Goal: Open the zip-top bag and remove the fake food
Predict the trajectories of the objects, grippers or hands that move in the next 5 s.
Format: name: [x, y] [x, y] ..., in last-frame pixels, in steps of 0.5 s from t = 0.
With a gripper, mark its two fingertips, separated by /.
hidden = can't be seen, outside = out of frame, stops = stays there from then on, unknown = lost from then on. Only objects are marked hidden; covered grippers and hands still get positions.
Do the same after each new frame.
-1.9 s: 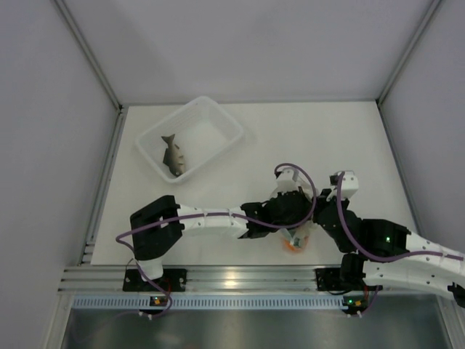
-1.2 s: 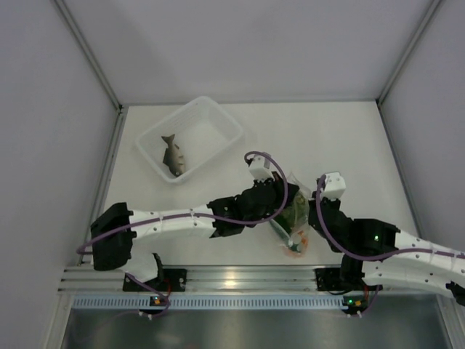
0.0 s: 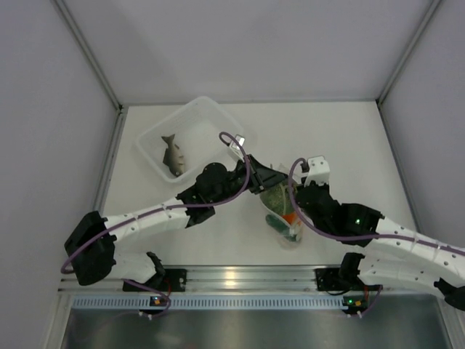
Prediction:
clear zip-top bag: [285, 208] [286, 205] [286, 204] [287, 200] [288, 197] [291, 199] [293, 201] [292, 201] [291, 200] [288, 201] [286, 203]
round green melon: [279, 195] [277, 194] [276, 191] [246, 169] [213, 147] [202, 137] [200, 129] [205, 132] [211, 135] [215, 137] [215, 137]
dark green cucumber: [280, 227] [281, 218] [281, 211] [282, 209] [283, 208] [286, 211] [288, 213] [287, 213] stops
orange fruit: [288, 217] hidden hidden hidden [289, 193] [290, 195] [292, 196] [292, 196] [291, 196] [289, 195] [285, 196]
small white garlic-like food: [294, 232] [295, 230] [294, 228] [293, 228] [296, 229] [301, 231] stops
robot's left gripper: [287, 176]/[288, 176] [296, 173]/[296, 173] [281, 164]/[281, 164] [239, 134]/[239, 134] [208, 119]/[208, 118] [193, 110]/[193, 109] [196, 105]/[196, 105] [195, 101]/[199, 96] [188, 99]/[200, 85] [199, 93]/[218, 85] [249, 152]/[270, 151]
robot's right gripper: [306, 187]/[306, 187] [298, 179]/[299, 179] [303, 184]/[303, 184] [307, 185]/[307, 185] [311, 183]/[312, 183] [312, 183]/[312, 183] [309, 185]/[310, 185] [306, 184]/[306, 184] [302, 184]/[303, 184] [301, 182]/[301, 182] [296, 182]/[296, 181]

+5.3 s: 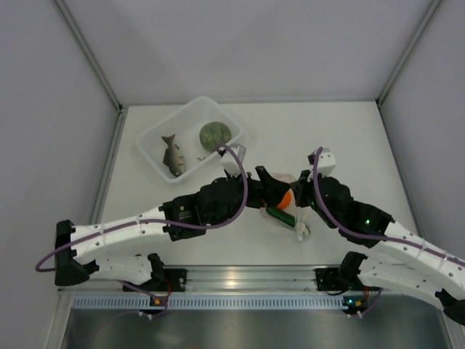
clear zip-top bag: [286, 205] [289, 205] [293, 206] [300, 208] [301, 208] [299, 205] [296, 198] stops
dark green cucumber: [282, 217] [283, 217] [288, 216] hidden hidden [298, 203] [292, 200] [291, 202] [292, 202] hidden hidden
orange fruit: [281, 198] [283, 198] [293, 198] [302, 198] hidden [310, 201] [306, 199] [305, 201] stops
small white garlic-like food: [302, 229] [299, 229] [299, 228] [308, 228] [309, 231] [300, 229] [288, 223] stops
robot's left gripper: [265, 183]/[288, 184] [270, 194]/[288, 190] [278, 201]/[294, 199] [287, 209]/[304, 208] [289, 208]/[306, 206] [288, 200]/[305, 199] [293, 190]/[307, 191] [297, 197]/[308, 198] [285, 199]/[297, 202] [281, 199]/[294, 201] [280, 201]/[293, 204]
robot's right gripper: [292, 183]/[292, 183] [293, 182]/[293, 182] [300, 181]/[300, 181] [312, 188]/[312, 188] [311, 193]/[311, 193] [307, 199]/[307, 199] [302, 201]/[303, 201] [306, 205]/[306, 205] stops

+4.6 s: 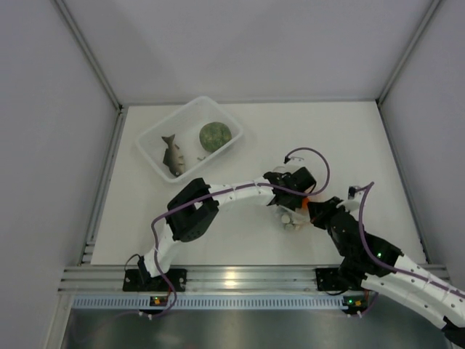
clear zip-top bag: [298, 198] [298, 198] [299, 200] [299, 205] [297, 205] [290, 203] [285, 204] [277, 200] [282, 196] [282, 195] [278, 195]
dark green cucumber: hidden hidden hidden hidden hidden [286, 199] [285, 203] [279, 196] [286, 191] [282, 179] [276, 173]
orange fruit: [302, 201] [302, 201] [303, 206] [302, 206] [297, 206] [293, 204] hidden hidden hidden [280, 193] hidden
small white garlic-like food: [291, 221] [290, 220] [293, 225] [291, 231] [288, 231] [281, 226] [278, 229] [275, 223] [284, 219] hidden hidden
robot's left gripper: [280, 199]/[295, 202] [280, 201]/[293, 204] [290, 203]/[303, 206] [289, 210]/[302, 213] [291, 209]/[302, 214] [281, 199]/[293, 205] [287, 206]/[296, 213] [280, 191]/[290, 198] [285, 185]/[296, 191] [290, 179]/[303, 184] [271, 168]/[284, 170]
robot's right gripper: [309, 202]/[309, 202] [309, 203]/[309, 203] [310, 193]/[310, 193] [311, 187]/[311, 187] [298, 195]/[298, 195] [305, 194]/[306, 194] [300, 190]/[301, 190] [287, 198]/[287, 198] [291, 194]/[291, 194] [299, 189]/[300, 189] [283, 203]/[283, 203]

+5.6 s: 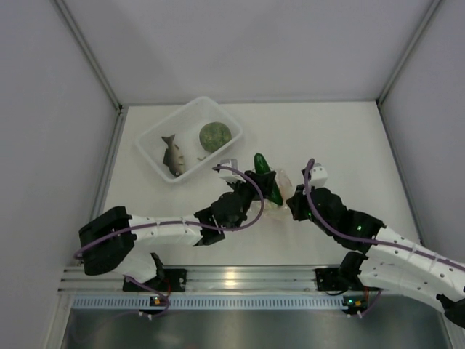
clear zip-top bag: [272, 195] [272, 196] [273, 198] [271, 198] [271, 197] [273, 196] [275, 195] [277, 192] [278, 189] [279, 193] [276, 208]
dark green cucumber: [268, 180] [270, 188] [272, 199] [269, 202] [269, 201] [271, 209] [267, 214] [253, 198] [238, 182] [204, 153] [183, 142]
orange fruit: hidden hidden hidden hidden [275, 201] [275, 201] [277, 196] [279, 191] [281, 186] [284, 195] [280, 205]
small white garlic-like food: [264, 207] hidden hidden hidden hidden hidden hidden hidden [280, 205] [283, 211] [288, 226]
robot's left gripper: [263, 173]/[274, 172] [266, 179]/[276, 178] [272, 185]/[279, 184] [273, 201]/[280, 202] [270, 192]/[279, 193] [275, 194]/[285, 195] [281, 197]/[285, 197] [280, 195]/[284, 195] [240, 161]/[246, 160] [175, 130]/[183, 126] [170, 128]/[177, 124]
robot's right gripper: [288, 201]/[288, 200] [278, 205]/[278, 205] [287, 192]/[287, 192] [291, 180]/[291, 180] [278, 194]/[278, 194] [279, 196]/[279, 196] [280, 195]/[281, 195] [283, 195]/[284, 195] [292, 185]/[292, 185] [291, 186]/[292, 186] [289, 191]/[289, 191]

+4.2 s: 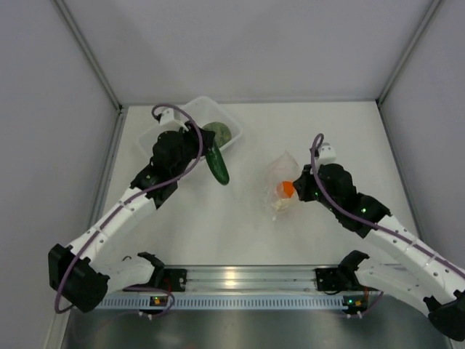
clear zip-top bag: [280, 185] [278, 200] [276, 209] [274, 208] [269, 208] [270, 208] [275, 207] [282, 210] [281, 211] [262, 204] [263, 203]
dark green cucumber: [215, 159] [194, 148] [185, 145] [193, 148] hidden [193, 148] stops
orange fruit: [286, 190] [282, 200] [280, 206] [277, 206] [272, 207] [274, 207] [281, 207] [294, 217] [293, 219] [270, 209] [276, 208]
small white garlic-like food: [280, 203] [285, 218] [289, 227] [285, 226] [279, 225] [277, 225] [277, 227] [283, 231] [282, 230] [261, 218] [265, 217]
robot's left gripper: [206, 136]/[213, 133] [170, 133]/[177, 129] [165, 125]/[185, 115] [178, 120]/[198, 109] [242, 157]/[265, 160] [280, 185]/[281, 185] [276, 197]/[283, 198] [270, 205]/[287, 209] [267, 204]/[285, 207] [240, 185]/[259, 188] [248, 197]/[265, 202]
robot's right gripper: [294, 182]/[294, 182] [289, 189]/[289, 189] [289, 192]/[289, 192] [287, 191]/[287, 191] [282, 189]/[282, 189] [284, 193]/[284, 193] [287, 194]/[287, 194] [291, 201]/[291, 201] [296, 206]/[296, 206] [275, 203]/[275, 203] [283, 190]/[283, 190]

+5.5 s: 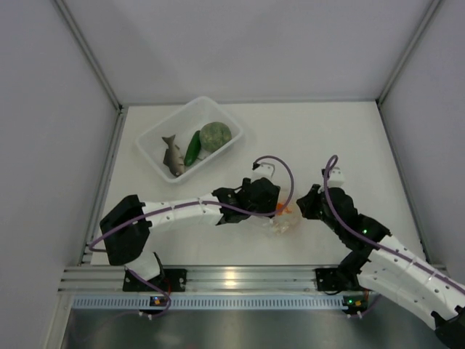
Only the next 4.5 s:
clear zip-top bag: [275, 208] [268, 196] [269, 204] [270, 205] [271, 204] [271, 202] [273, 198] [276, 193] [280, 191] [282, 191]
orange fruit: [282, 210] [270, 196] [267, 207] [268, 211] [270, 211] hidden [272, 205] [275, 201] [282, 202] [286, 202]
small white garlic-like food: [280, 225] [264, 213] [261, 222] [262, 225] [265, 226] [265, 224] [266, 220] [266, 216] [270, 212] [271, 212]
robot's left gripper: [255, 202]/[273, 207] [245, 180]/[265, 186] [259, 192]/[275, 200] [265, 198]/[277, 205] [261, 199]/[276, 207] [259, 197]/[275, 207] [260, 191]/[277, 201] [264, 188]/[284, 199] [272, 189]/[294, 198] [279, 189]/[298, 195]
robot's right gripper: [298, 200]/[299, 200] [292, 187]/[293, 187] [286, 201]/[286, 201] [292, 195]/[292, 195] [296, 194]/[296, 194] [299, 191]/[299, 191] [297, 193]/[297, 193] [293, 197]/[294, 197] [294, 202]/[295, 202] [297, 203]/[297, 203]

